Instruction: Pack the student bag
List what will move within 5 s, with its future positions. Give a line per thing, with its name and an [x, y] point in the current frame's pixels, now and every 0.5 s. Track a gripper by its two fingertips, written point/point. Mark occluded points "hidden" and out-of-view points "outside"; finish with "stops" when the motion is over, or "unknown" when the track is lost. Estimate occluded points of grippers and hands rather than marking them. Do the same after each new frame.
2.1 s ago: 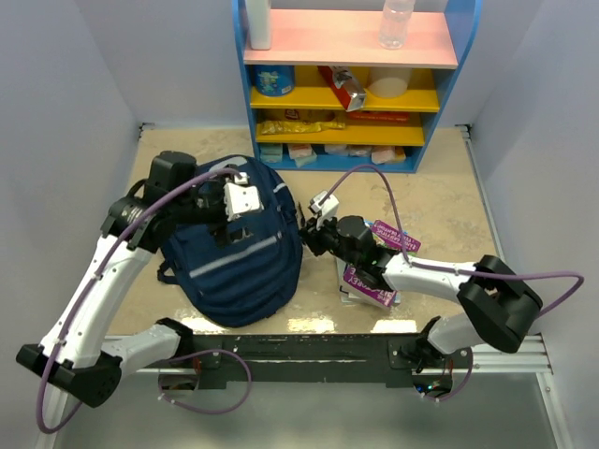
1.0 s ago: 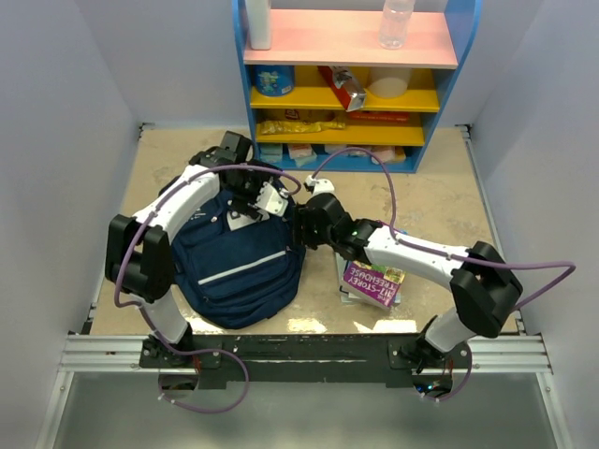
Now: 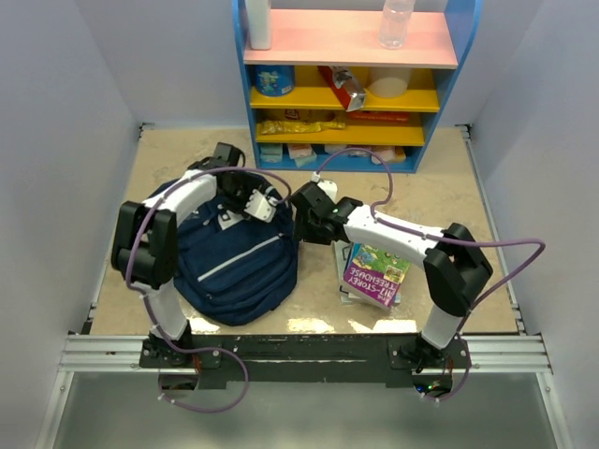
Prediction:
navy blue backpack: [224, 246] [220, 254] [217, 256] [216, 257] [224, 252] [218, 243] [211, 238] [214, 238] [225, 238] [231, 238] [231, 238]
left gripper: [238, 213]/[251, 216] [230, 219]/[243, 222] [227, 221]/[240, 223] [226, 221]/[239, 224] [226, 212]/[239, 214] [211, 202]/[224, 199] [207, 203]/[221, 196] [222, 219]/[238, 209] [226, 230]/[243, 220] [226, 237]/[244, 227] [219, 236]/[237, 225]
right gripper: [296, 239]/[298, 235] [296, 236]/[300, 234] [293, 235]/[296, 235] [291, 233]/[295, 233] [300, 227]/[304, 228] [305, 226]/[311, 228] [302, 227]/[308, 228] [293, 232]/[297, 229] [294, 241]/[294, 234] [293, 251]/[292, 242] [292, 262]/[290, 254]

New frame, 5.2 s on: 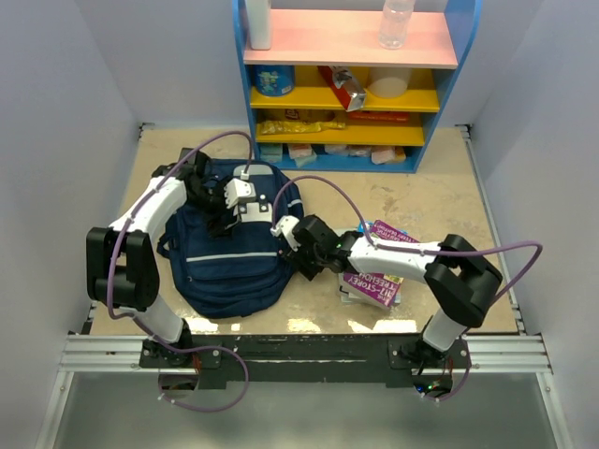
navy blue backpack: [231, 238] [232, 238] [235, 238] [239, 239] [241, 238] [242, 236] [239, 238] [234, 242] [228, 245] [221, 246] [222, 241]
left gripper: [216, 235]/[234, 224] [216, 231]/[234, 220] [229, 224]/[247, 217] [248, 215]/[267, 213] [251, 213]/[269, 210] [254, 212]/[270, 208] [250, 212]/[266, 208] [243, 213]/[258, 208] [233, 222]/[249, 217] [221, 237]/[238, 233] [229, 236]/[244, 231]
right gripper: [292, 268]/[288, 259] [292, 270]/[288, 261] [295, 267]/[291, 259] [301, 262]/[298, 254] [305, 258]/[302, 250] [299, 265]/[296, 257] [293, 274]/[290, 267] [291, 280]/[289, 272] [290, 270]/[288, 262] [291, 250]/[288, 242] [282, 258]/[279, 250]

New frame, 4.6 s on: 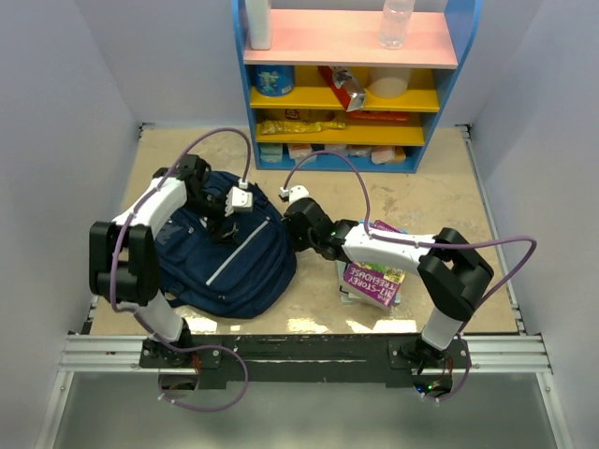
navy blue backpack: [220, 246] [222, 240] [225, 234] [229, 229] [235, 227] [243, 227] [247, 226] [247, 226] [247, 226] [238, 228] [226, 229]
left gripper: [218, 240]/[236, 236] [231, 234]/[246, 229] [245, 228]/[256, 223] [246, 217]/[256, 211] [216, 208]/[230, 199] [175, 225]/[189, 212] [152, 246]/[172, 231] [192, 227]/[210, 212] [210, 214]/[225, 200] [186, 236]/[199, 220] [167, 252]/[182, 239]
right gripper: [291, 246]/[288, 238] [279, 261]/[276, 253] [268, 275]/[264, 268] [265, 280]/[261, 273] [281, 271]/[278, 262] [299, 261]/[296, 252] [302, 253]/[299, 245] [307, 255]/[304, 247] [308, 256]/[305, 248] [299, 247]/[296, 239] [290, 234]/[287, 226]

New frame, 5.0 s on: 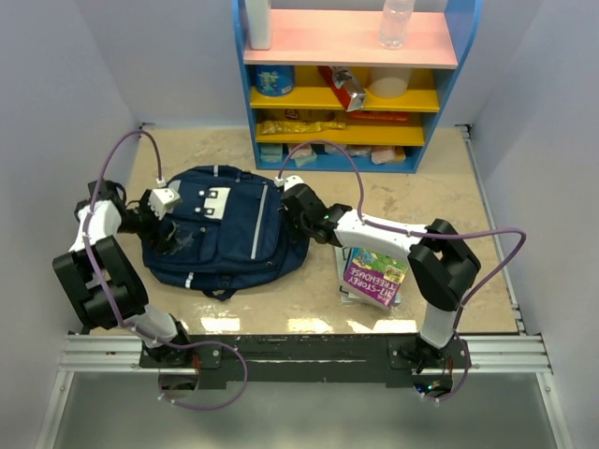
navy blue backpack: [226, 229] [226, 229] [226, 228] [227, 227] [228, 225] [229, 226] [229, 228] [227, 229] [226, 230] [227, 225] [217, 218]
left gripper: [166, 253]/[181, 239] [189, 238]/[203, 226] [212, 224]/[225, 212] [231, 214]/[243, 202] [235, 214]/[246, 203] [236, 214]/[248, 203] [233, 213]/[246, 202] [229, 212]/[243, 201] [229, 215]/[242, 203] [217, 235]/[238, 232] [225, 258]/[247, 252]
right gripper: [290, 234]/[287, 225] [288, 246]/[285, 238] [286, 258]/[283, 250] [276, 273]/[272, 266] [239, 286]/[235, 280] [233, 293]/[229, 285] [263, 281]/[261, 257] [281, 269]/[283, 237] [287, 262]/[292, 249] [275, 240]/[277, 234] [249, 226]/[250, 219]

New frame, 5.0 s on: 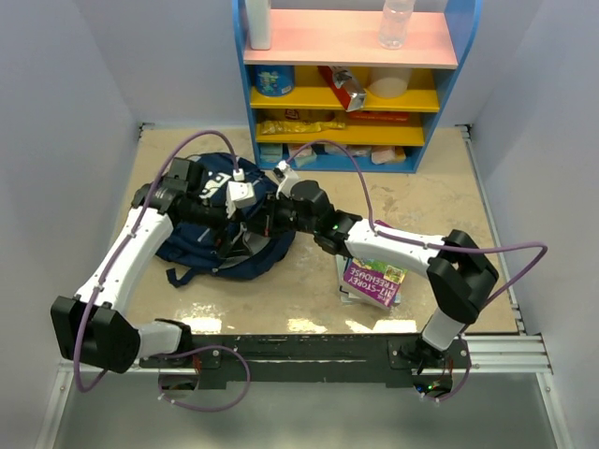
left gripper: [225, 258]/[247, 253] [226, 262]/[247, 253] [226, 249]/[243, 239] [223, 242]/[234, 236] [227, 235]/[237, 229] [231, 227]/[240, 222] [224, 213]/[232, 209] [214, 197]/[222, 192] [217, 213]/[225, 208] [221, 219]/[229, 215] [222, 218]/[230, 214]
right gripper: [249, 225]/[250, 219] [248, 225]/[249, 219] [245, 225]/[246, 219] [247, 225]/[249, 214] [245, 236]/[248, 228] [244, 249]/[246, 242] [249, 263]/[251, 257] [256, 278]/[258, 272] [291, 234]/[288, 218] [356, 240]/[366, 247] [385, 255]/[398, 272]

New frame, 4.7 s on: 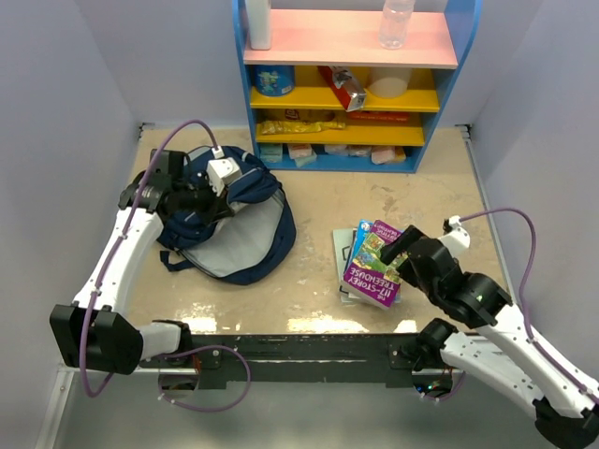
purple Treehouse book: [380, 264] [378, 261] [376, 258] [362, 245] [328, 223] [269, 235] [234, 242] [233, 234] [232, 226] [238, 222] [239, 222]
left gripper: [222, 218]/[229, 214] [223, 218]/[230, 214] [223, 218]/[231, 214] [223, 217]/[231, 213] [222, 212]/[230, 208] [219, 199]/[226, 195] [216, 201]/[224, 196] [216, 203]/[224, 198] [216, 205]/[224, 200] stops
right gripper: [384, 255]/[399, 273] [386, 255]/[397, 271] [388, 254]/[394, 270] [379, 241]/[384, 255] [342, 208]/[350, 222] [277, 215]/[285, 223] [235, 216]/[243, 222] [241, 213]/[248, 219] [248, 209]/[254, 216] [255, 212]/[260, 219] [249, 234]/[253, 241]

